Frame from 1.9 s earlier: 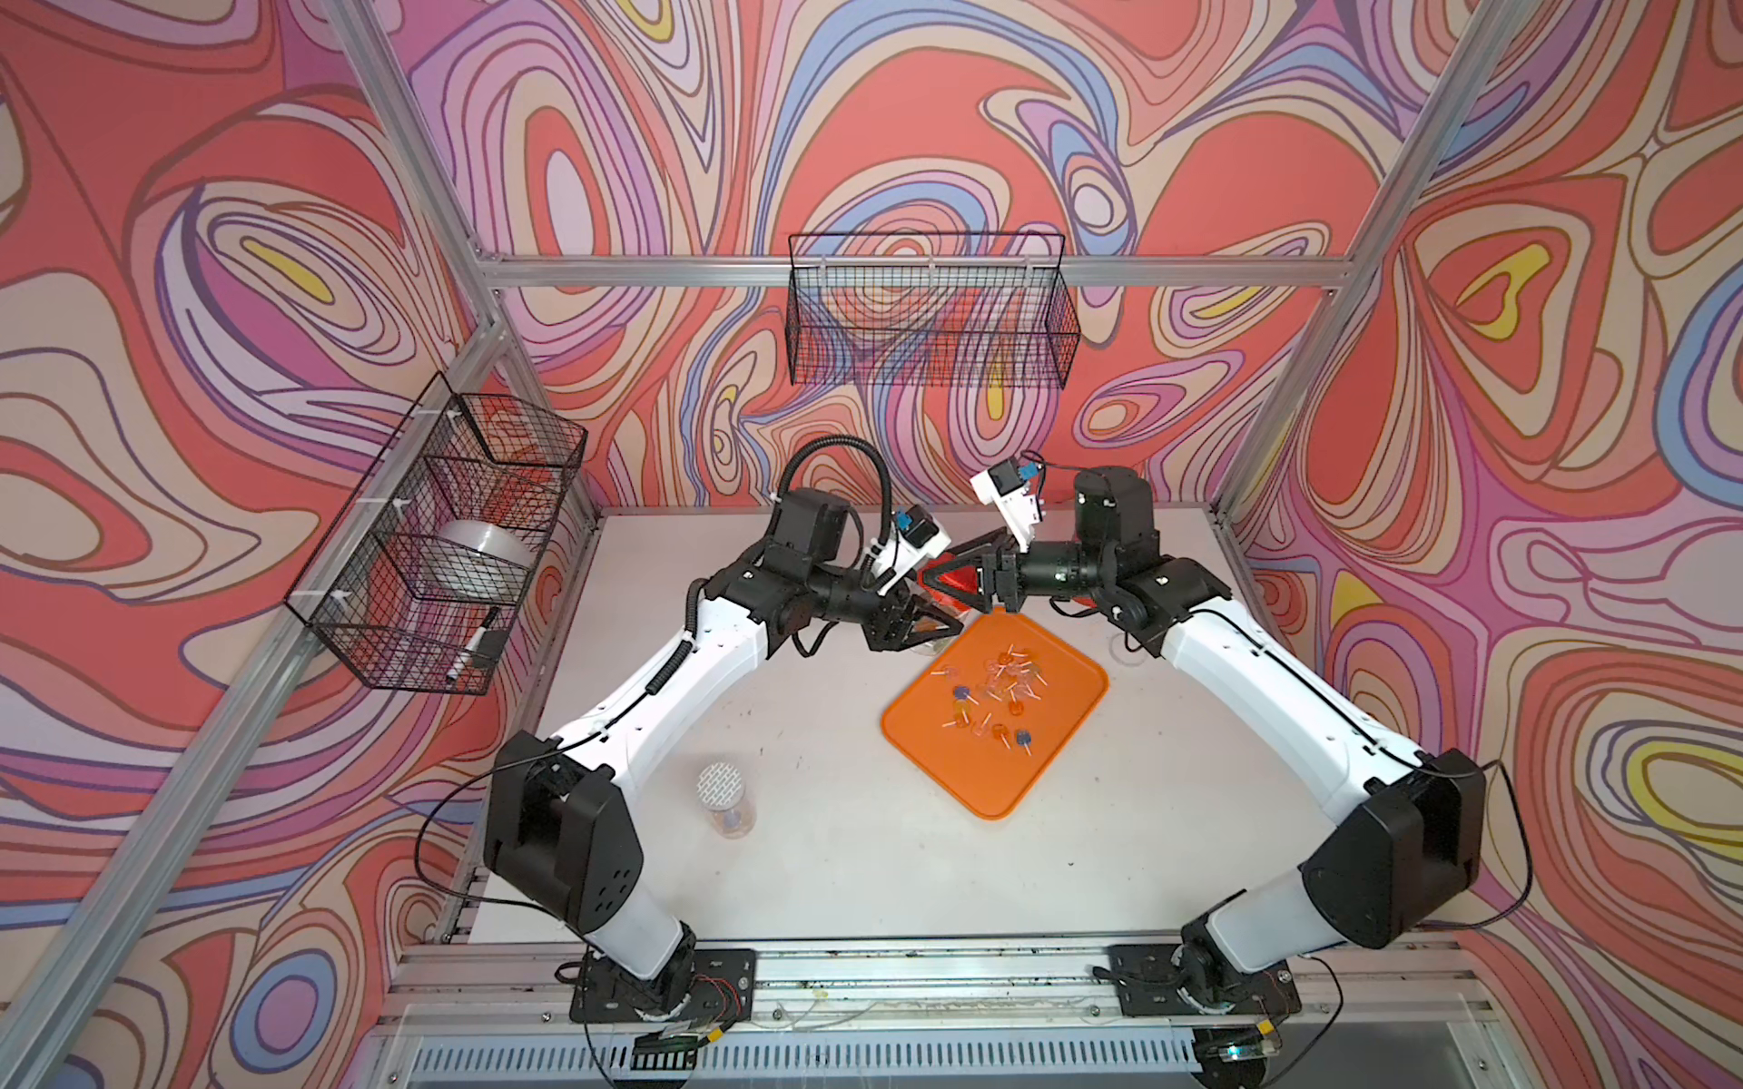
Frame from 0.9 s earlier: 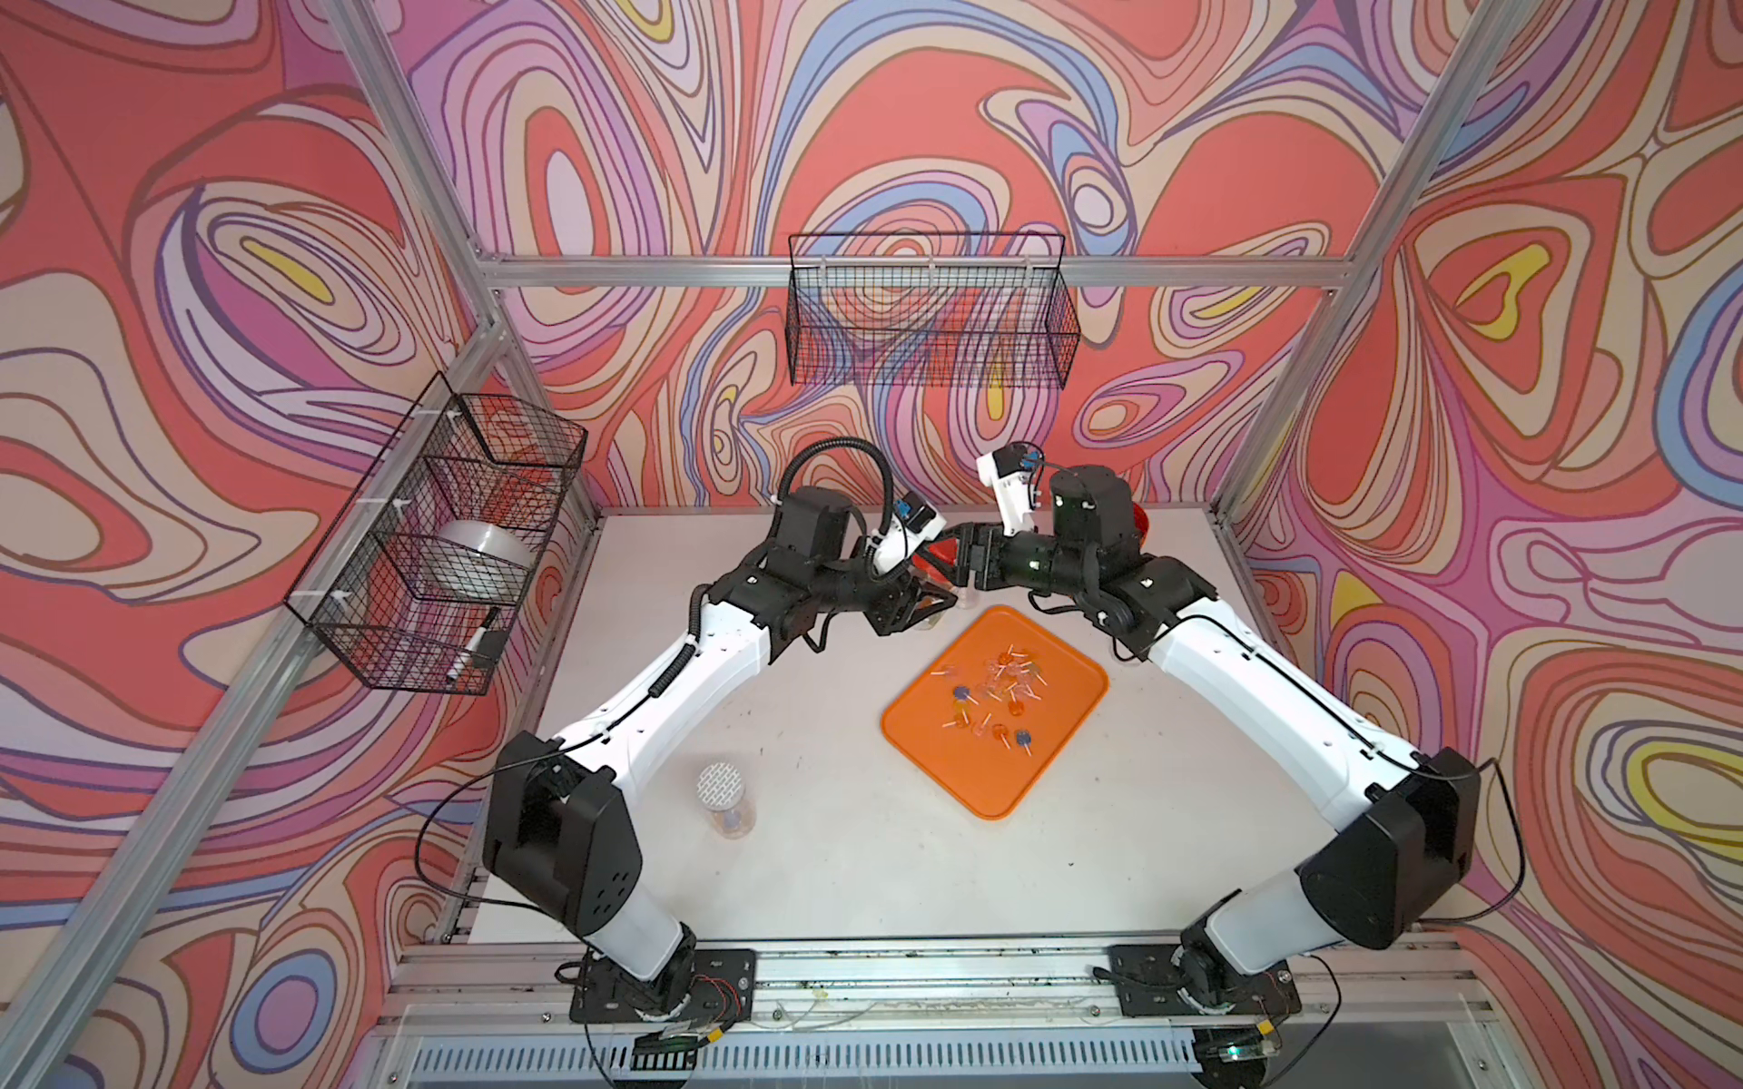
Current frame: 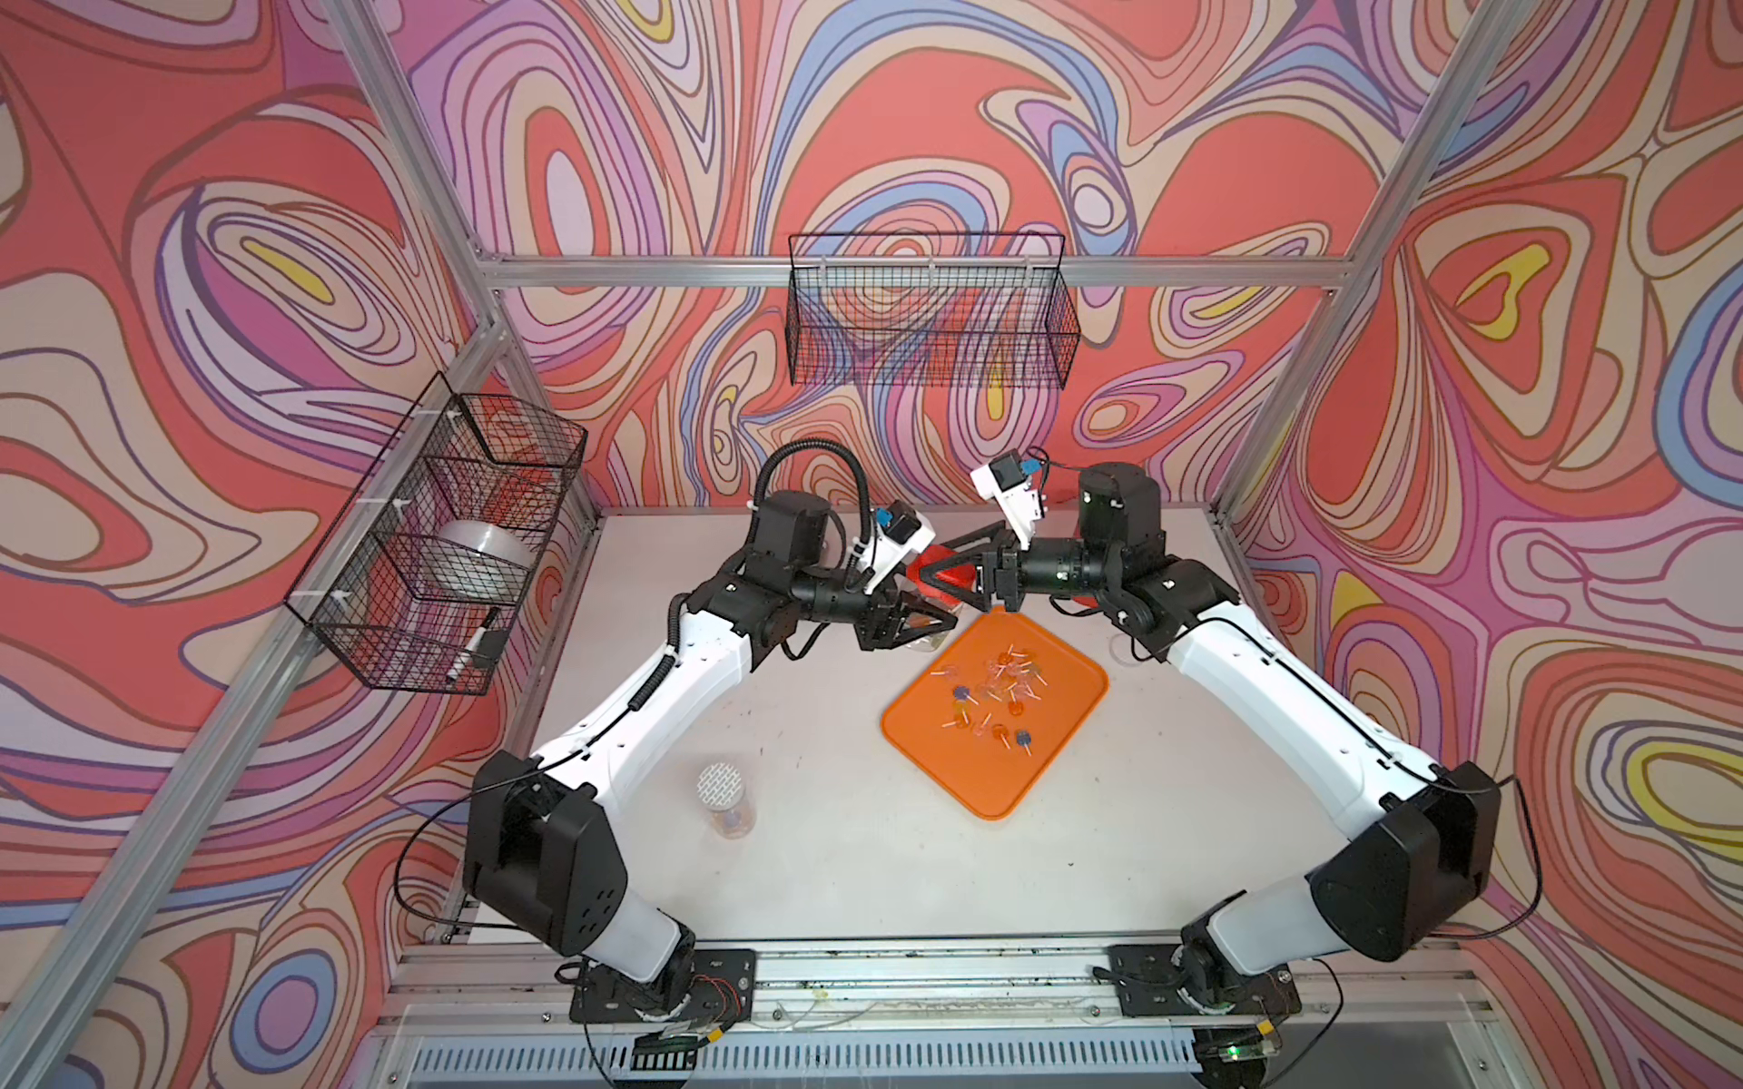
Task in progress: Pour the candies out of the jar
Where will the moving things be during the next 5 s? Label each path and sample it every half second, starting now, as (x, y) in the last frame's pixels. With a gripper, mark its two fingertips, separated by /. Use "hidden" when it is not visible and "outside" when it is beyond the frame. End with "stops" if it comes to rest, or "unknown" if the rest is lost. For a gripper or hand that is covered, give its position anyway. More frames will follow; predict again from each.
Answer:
robot's right gripper: (922, 572)/(937, 554) (934, 537)/(973, 531) (923, 535)/(963, 535) (920, 532)/(960, 534) (912, 542)/(947, 547) (918, 558)/(944, 549) (931, 581)/(942, 559) (932, 554)/(957, 538) (928, 544)/(961, 534) (922, 546)/(960, 536) (919, 554)/(946, 547)

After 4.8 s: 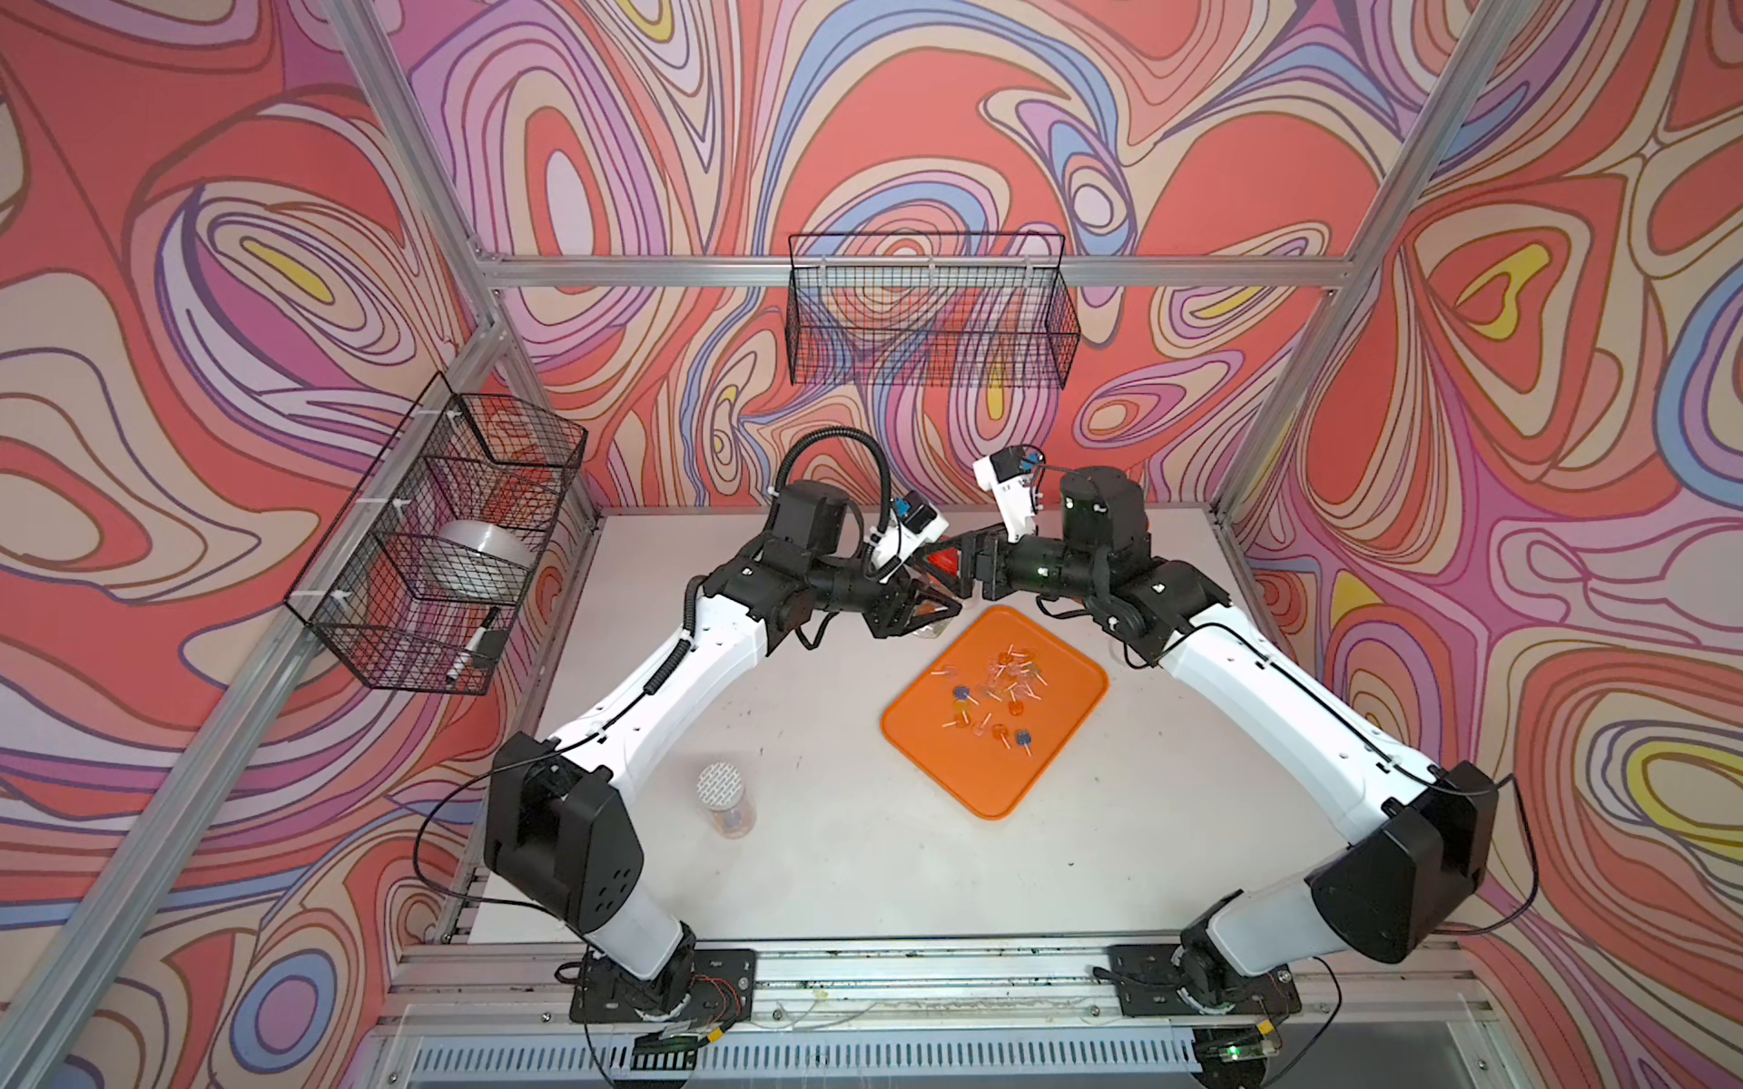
clear plastic candy jar: (926, 585) (933, 591) (939, 596) (935, 595) (924, 595) (915, 595) (912, 594) (916, 597) (930, 611) (946, 631) (987, 662)
red jar lid: (942, 564) (952, 569) (961, 574) (971, 563) (1023, 603) (1098, 667) (1129, 697) (1128, 712) stops
robot's left gripper: (940, 583)/(955, 606) (943, 592)/(954, 617) (949, 601)/(957, 625) (938, 595)/(949, 619) (920, 607)/(935, 628) (904, 601)/(923, 620) (901, 599)/(920, 618) (903, 608)/(922, 627) (912, 624)/(931, 643) (929, 640)/(947, 660) (961, 675)/(974, 700)
robot's right gripper: (914, 555)/(948, 546) (921, 571)/(942, 555) (932, 576)/(944, 556) (938, 552)/(951, 546) (994, 575)/(1026, 574) (1105, 666)/(1147, 679) (1118, 681)/(1155, 703) (1128, 684)/(1163, 709) (1120, 652)/(1176, 692) (1112, 596)/(1166, 632) (1099, 594)/(1149, 630)

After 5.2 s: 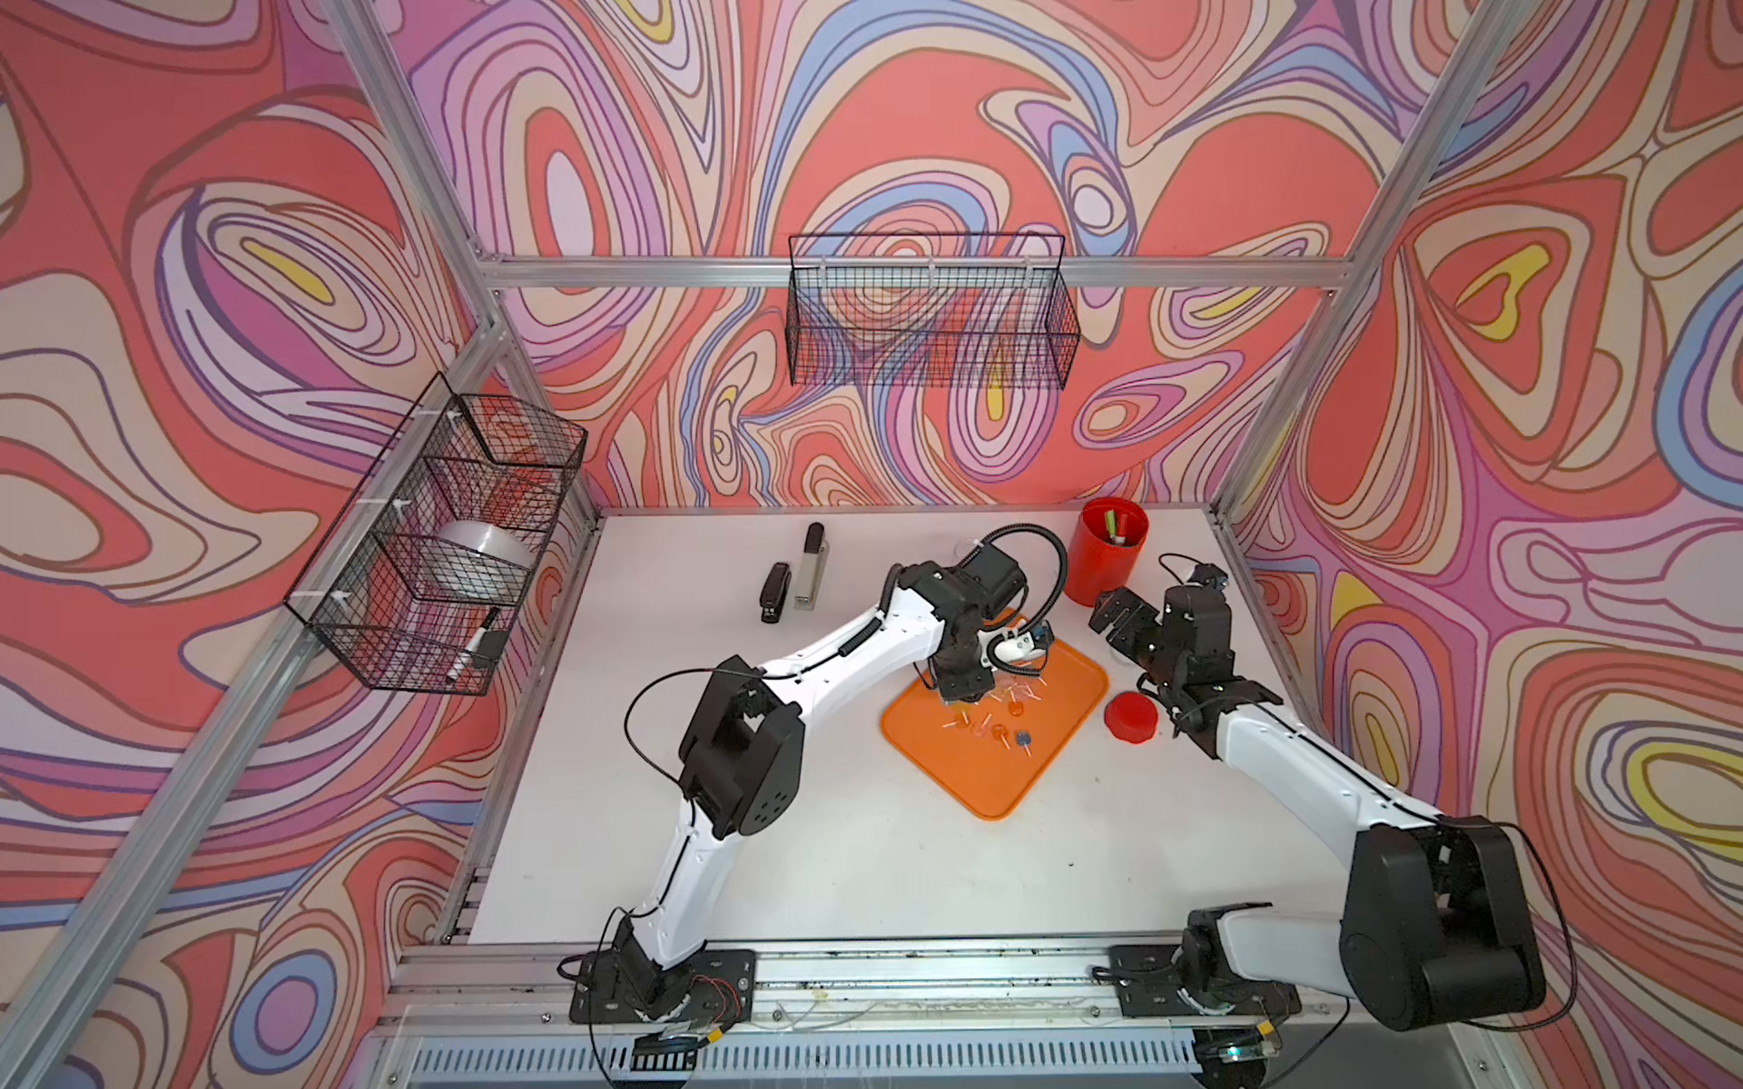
clear plastic candy jar: (1005, 670) (999, 683) (991, 694) (985, 704) (980, 711) (980, 711) (980, 697) (953, 662) (901, 615) stops
robot's left gripper: (965, 665)/(973, 693) (952, 648)/(947, 678) (942, 644)/(930, 671) (931, 653)/(915, 677) (939, 643)/(919, 664) (943, 637)/(922, 657) (939, 624)/(923, 649) (897, 612)/(906, 641) (879, 616)/(902, 636) (886, 608)/(909, 628) (894, 603)/(916, 622)
robot's right gripper: (1101, 595)/(1151, 631) (1103, 595)/(1153, 631) (1105, 601)/(1155, 638) (1105, 601)/(1155, 639) (1104, 605)/(1153, 643) (1105, 603)/(1154, 641) (1092, 594)/(1143, 626) (1040, 559)/(1085, 571) (948, 582)/(969, 584) (902, 590)/(920, 588) (893, 601)/(910, 598)

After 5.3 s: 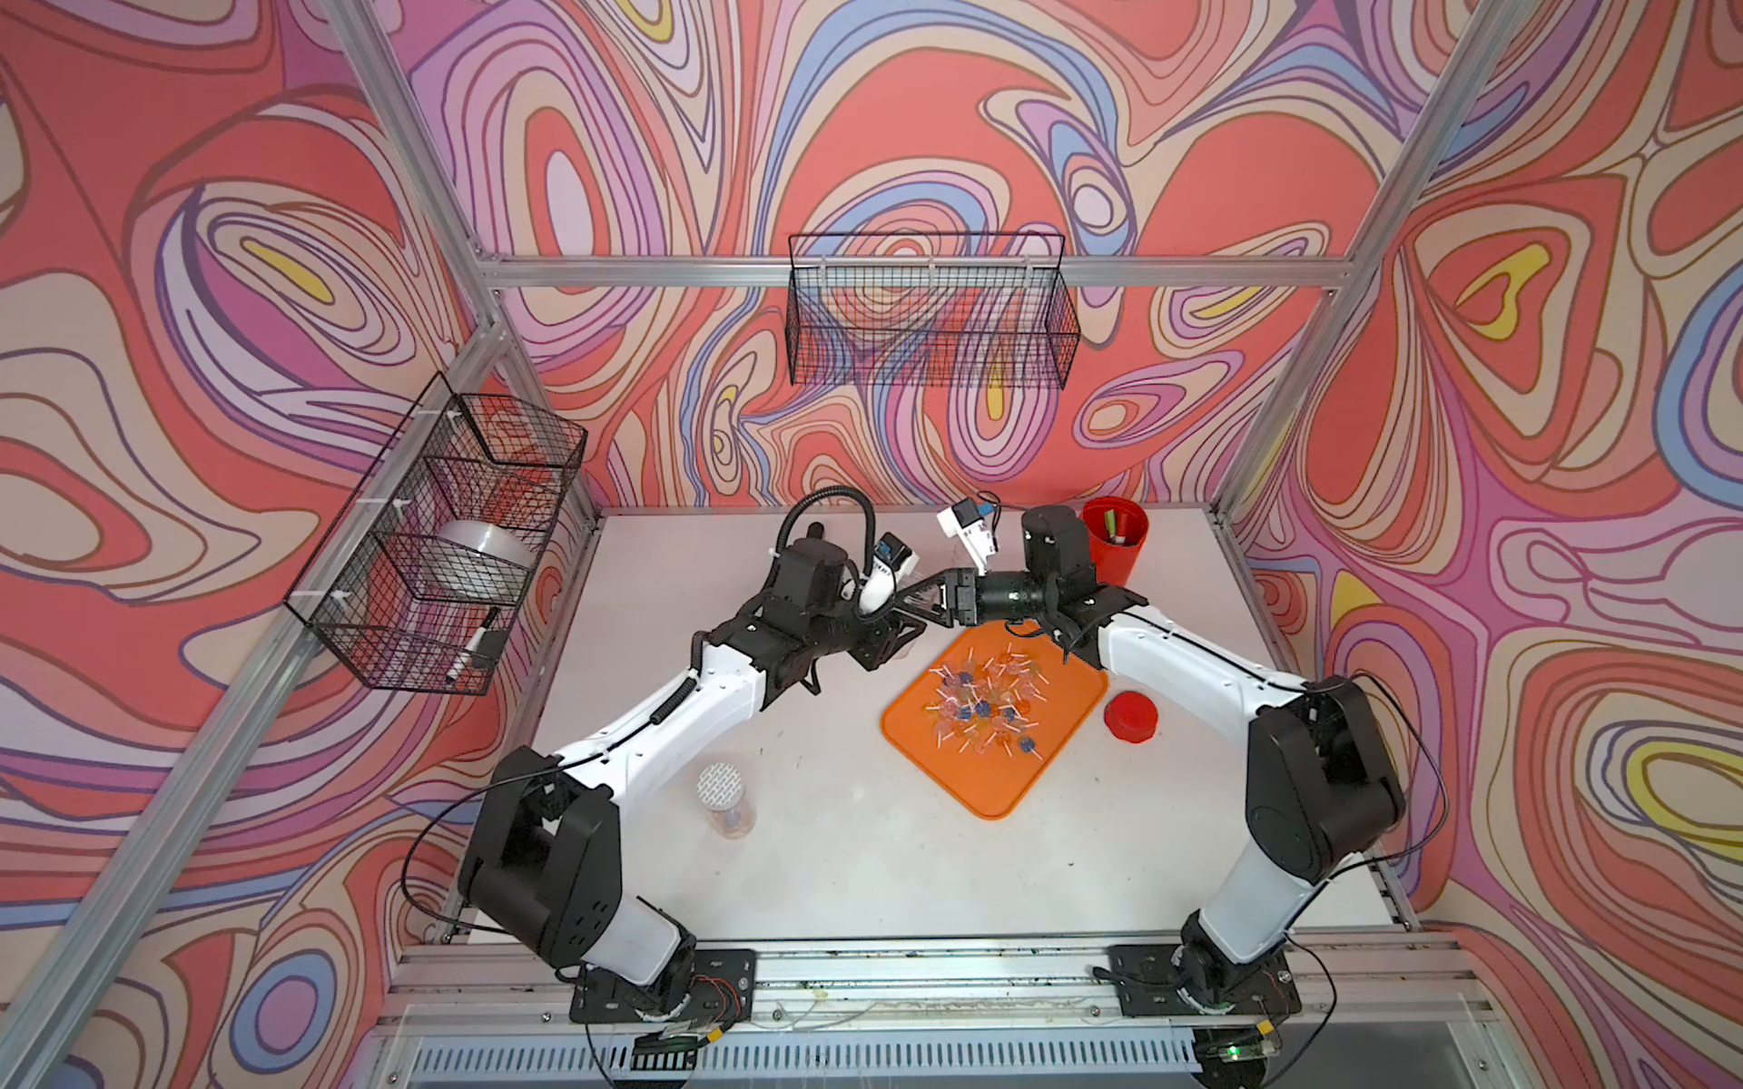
clear candy jar with patterned lid: (724, 798) (724, 798) (724, 798) (724, 798) (724, 798) (724, 798) (724, 798) hidden hidden hidden (820, 727)
robot's left gripper: (897, 605)/(919, 624) (882, 599)/(929, 640) (830, 629)/(886, 657) (761, 625)/(824, 628) (746, 622)/(811, 619) (733, 631)/(797, 622) (691, 722)/(759, 699) (698, 783)/(763, 761) (728, 776)/(777, 760) (791, 715)/(839, 705) (778, 678)/(845, 668)
robot's right gripper: (894, 600)/(909, 598) (891, 599)/(905, 598) (887, 610)/(909, 610) (866, 616)/(898, 612) (874, 594)/(908, 590) (865, 588)/(916, 581) (891, 578)/(947, 570) (929, 593)/(990, 591) (938, 590)/(1000, 589) (941, 594)/(1004, 591) (915, 591)/(974, 583)

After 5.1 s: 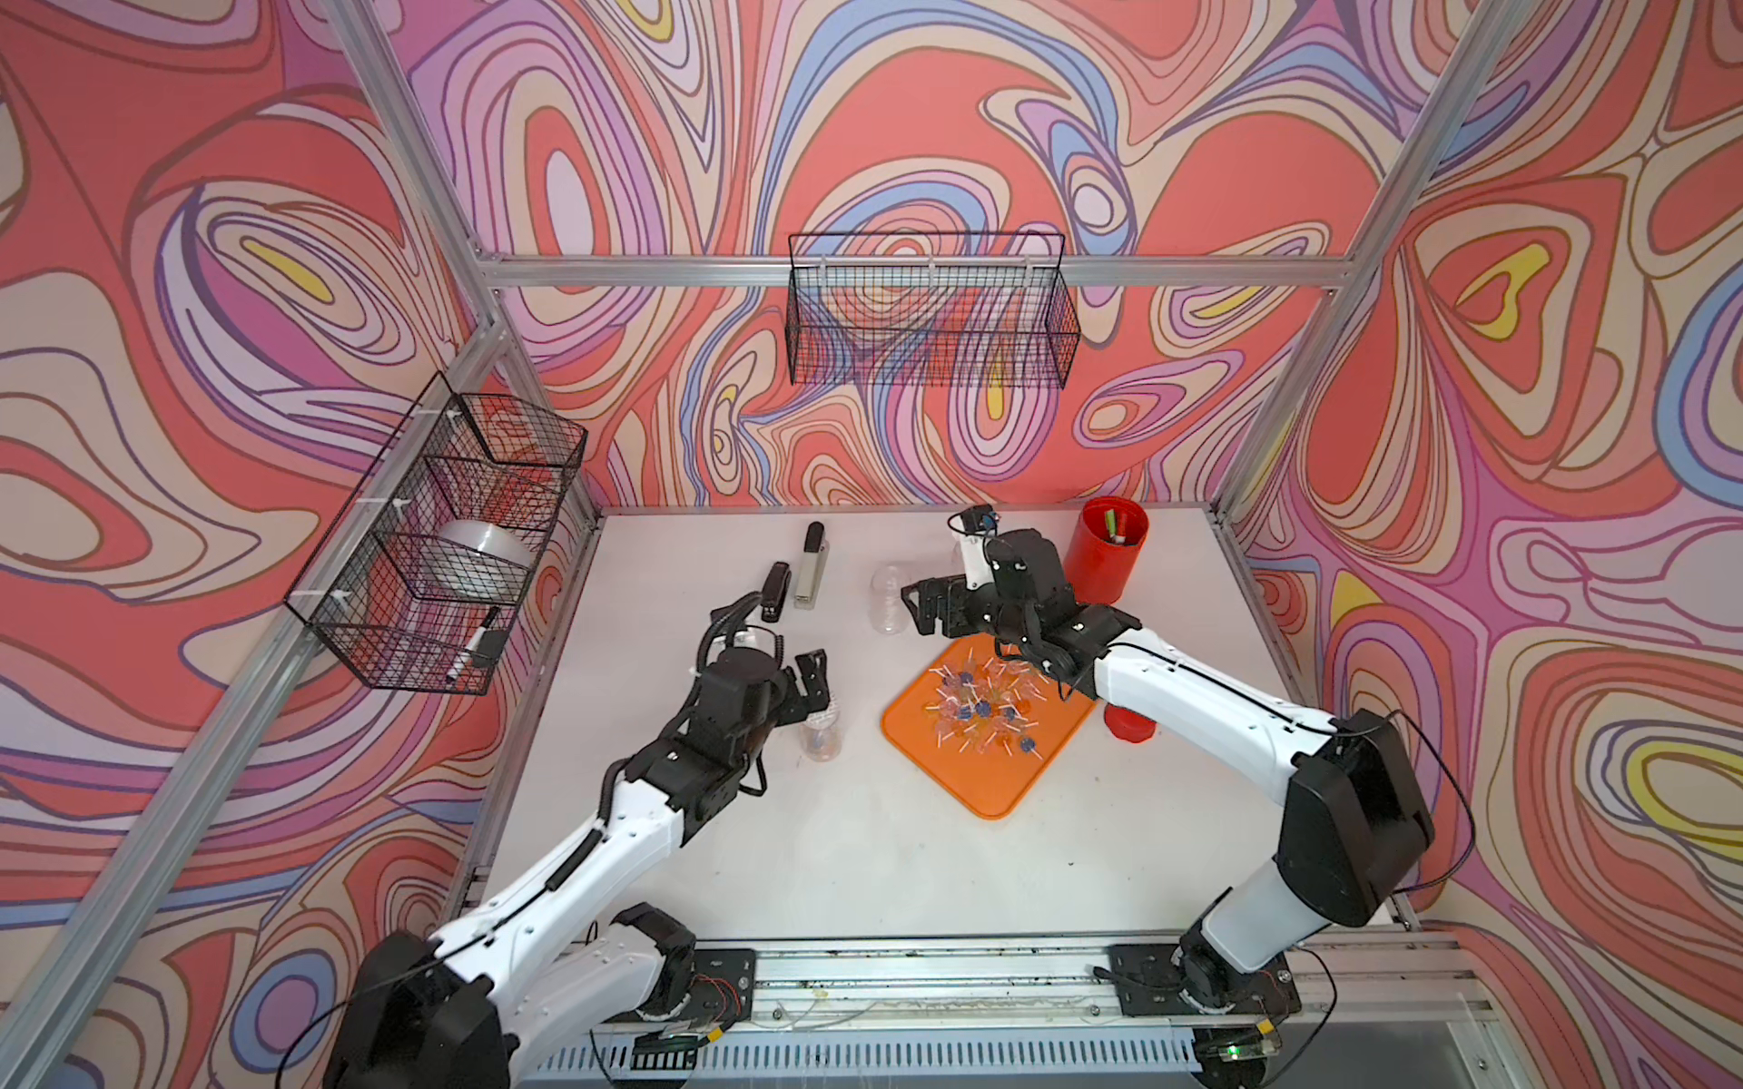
clear candy jar with patterned lid: (820, 727) (821, 727) (822, 727) (823, 727) (877, 651) (918, 561) (909, 576) stops
robot's left gripper: (753, 673)/(818, 658) (666, 684)/(725, 649) (664, 693)/(716, 654) (671, 681)/(725, 645) (731, 633)/(781, 613) (852, 572)/(893, 597) (871, 568)/(908, 610) (884, 583)/(913, 620) (897, 592)/(916, 617) stops
robot's right gripper: (902, 593)/(959, 584) (795, 690)/(845, 665) (786, 716)/(833, 688) (799, 711)/(831, 693) (863, 625)/(894, 618) (915, 530)/(939, 528) (903, 553)/(918, 553) (897, 564)/(909, 568) (896, 560)/(907, 563) stops

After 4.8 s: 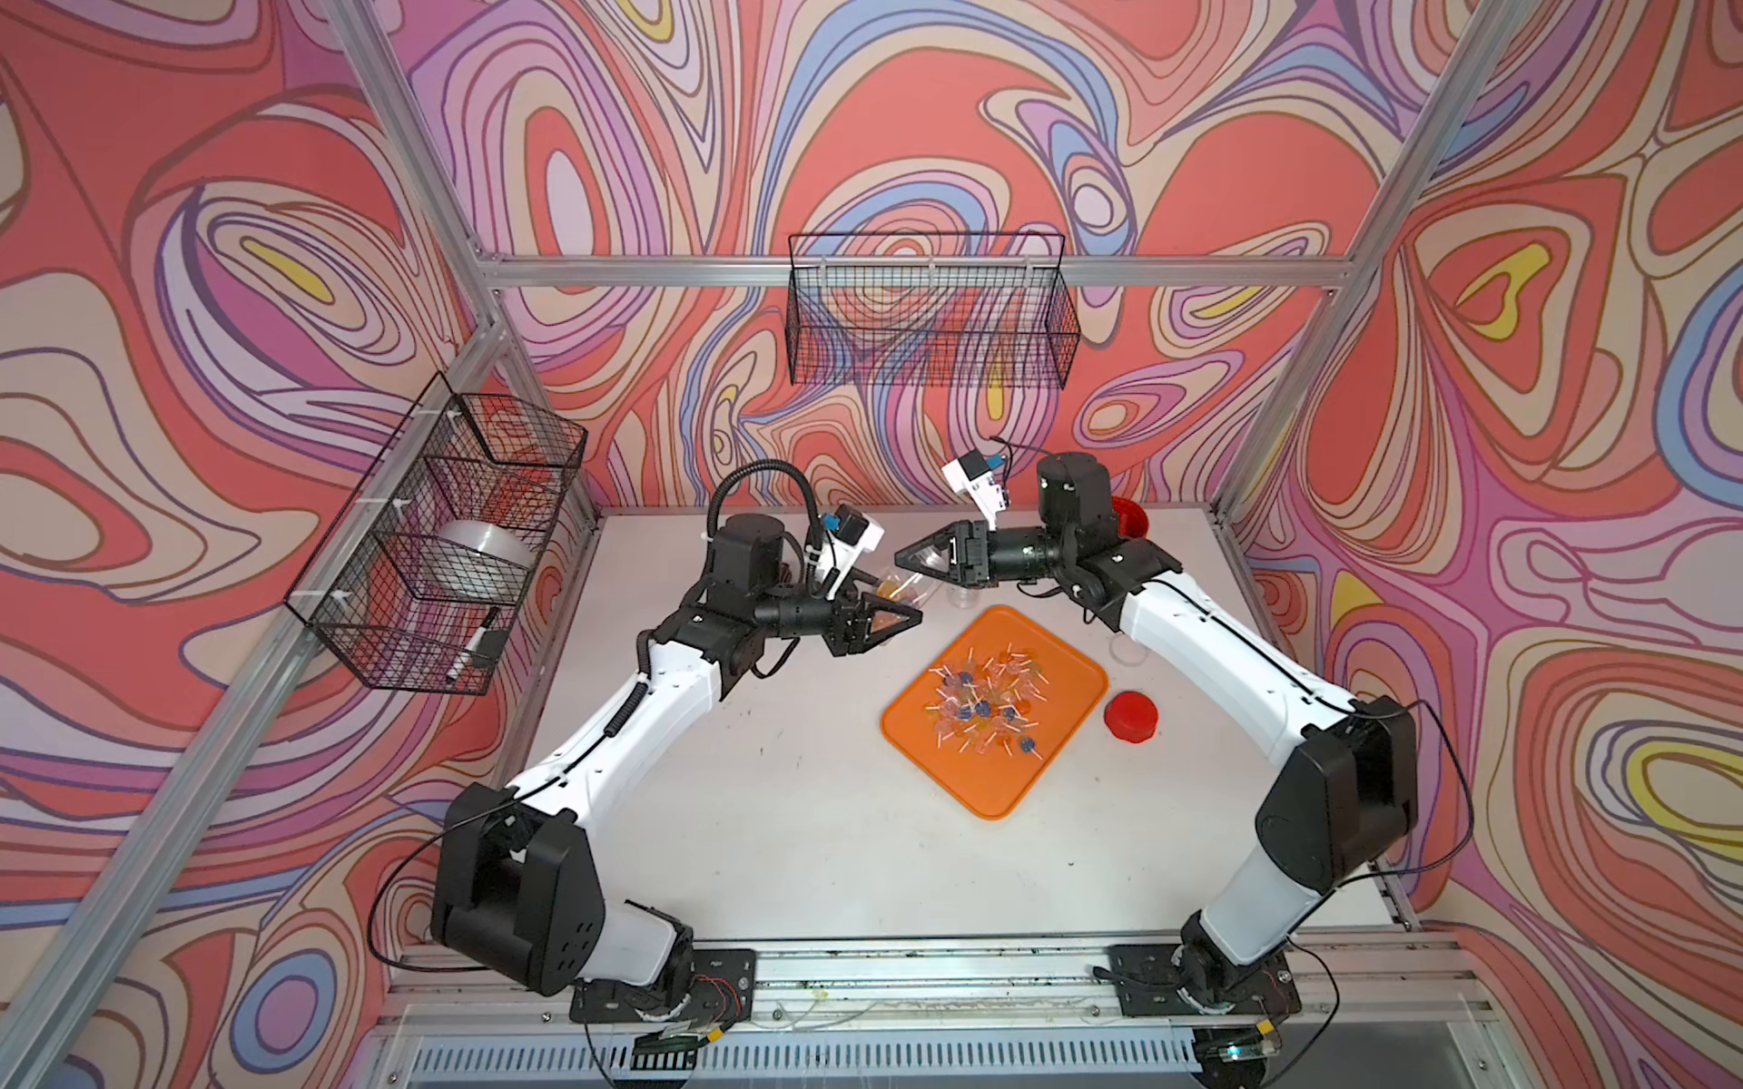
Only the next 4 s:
robot's right gripper: (897, 559)/(908, 563) (898, 537)/(931, 549) (901, 529)/(942, 542) (904, 545)/(940, 558) (906, 548)/(933, 557) (919, 553)/(935, 549) (923, 525)/(960, 527) (924, 523)/(956, 537) (915, 545)/(939, 555)

